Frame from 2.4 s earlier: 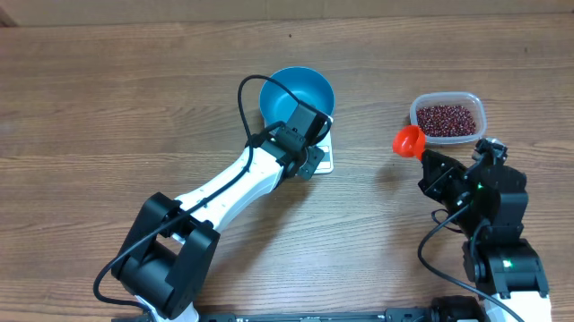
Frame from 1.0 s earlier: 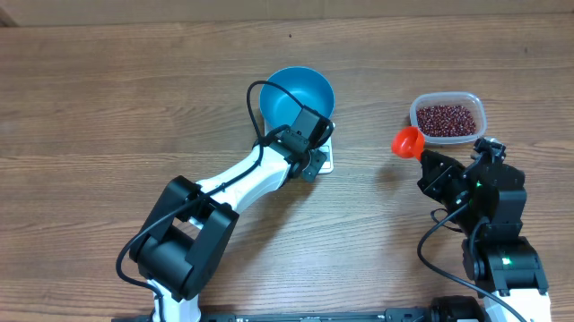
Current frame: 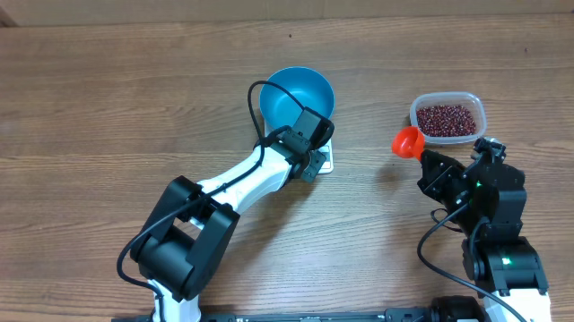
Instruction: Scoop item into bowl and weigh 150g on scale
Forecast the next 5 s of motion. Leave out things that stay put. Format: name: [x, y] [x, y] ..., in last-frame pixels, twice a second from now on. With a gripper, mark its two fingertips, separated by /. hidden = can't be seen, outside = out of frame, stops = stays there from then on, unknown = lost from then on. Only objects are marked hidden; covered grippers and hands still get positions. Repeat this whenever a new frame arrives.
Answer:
red measuring scoop: [411, 145] [411, 144] [411, 142] [412, 141] [412, 142] [411, 143] [411, 144] [411, 145] [431, 134] [456, 121] [475, 111]
robot's left gripper: [304, 157]/[304, 157] [305, 155]/[305, 155] [299, 159]/[300, 159] [259, 153]/[298, 178] [240, 146]/[284, 170] stops
robot's right gripper: [427, 155]/[427, 155] [427, 154]/[427, 154] [428, 152]/[428, 152] [428, 152]/[428, 152] [428, 153]/[428, 153] [427, 154]/[427, 154] [426, 154]/[426, 154] [426, 155]/[426, 155] [436, 154]/[436, 154] [459, 128]/[459, 128] [476, 115]/[476, 115]

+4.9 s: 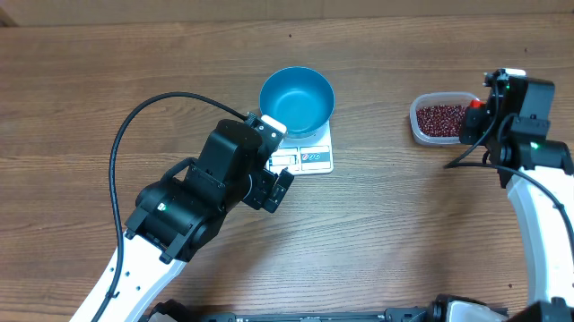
red measuring scoop: [476, 110] [468, 113] [459, 116] [455, 121] [451, 123] [444, 123] [441, 123] [442, 124] stops
robot's right gripper: [478, 116]/[478, 116] [468, 118]/[468, 118] [459, 123]/[459, 123] [461, 125]/[461, 125] [454, 127]/[454, 127] [440, 130]/[440, 130] [445, 133]/[445, 133] [447, 137]/[447, 137] [450, 141]/[450, 141] [448, 139]/[448, 139] [460, 140]/[460, 140]

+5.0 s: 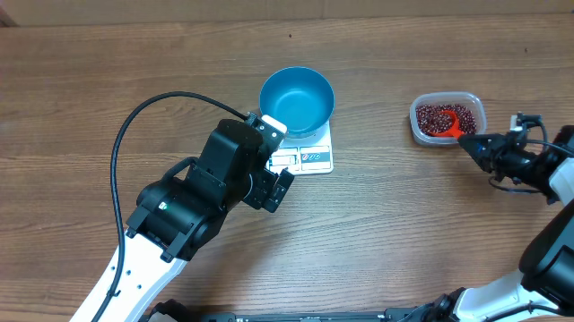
red measuring scoop: [447, 124] [455, 122] [460, 112] [442, 106] [397, 108] [358, 111] [325, 101] [324, 86] [323, 79] [320, 78] [318, 77]
robot's right gripper: [460, 140]/[460, 140] [470, 139]/[470, 139] [476, 134]/[476, 134] [463, 128]/[463, 128] [414, 127]/[414, 127] [380, 125]/[380, 125] [349, 111]/[349, 111] [350, 99]/[350, 99] [344, 93]/[344, 93] stops

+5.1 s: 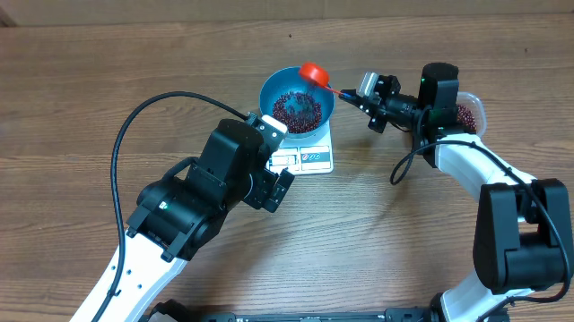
red measuring scoop: [317, 77] [319, 73] [422, 40] [476, 85] [475, 109] [461, 119] [458, 121] [450, 120] [440, 120] [440, 120] [446, 121]
robot's right gripper: [343, 92]/[343, 91] [347, 87]/[347, 87] [443, 70]/[443, 70] [486, 114]/[486, 114] [473, 127]/[473, 127] [469, 135]/[469, 135] [472, 132]/[472, 132] [453, 137]/[453, 137] [437, 137]/[437, 137] [436, 134]/[436, 134] [450, 138]/[450, 138]

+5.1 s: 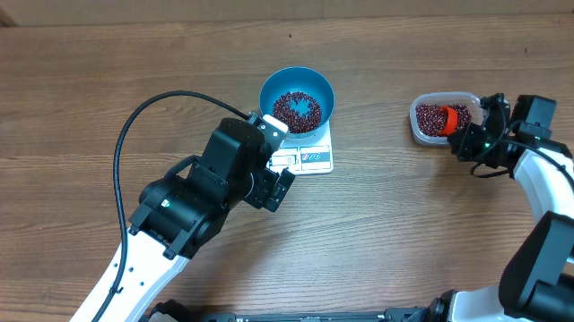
red measuring scoop: [448, 122] [442, 122] [437, 122] [436, 123] [442, 123] [446, 120] [446, 112] [434, 107] [399, 108] [371, 109] [355, 109]
robot's right gripper: [451, 140]/[451, 140] [440, 139]/[440, 139] [431, 138]/[431, 138] [437, 140]/[437, 140] [446, 142]/[446, 142] [456, 138]/[456, 138] [455, 133]/[455, 133] [454, 129]/[454, 129] [409, 129]/[409, 129] [389, 132]/[389, 132] [374, 132]/[374, 132]

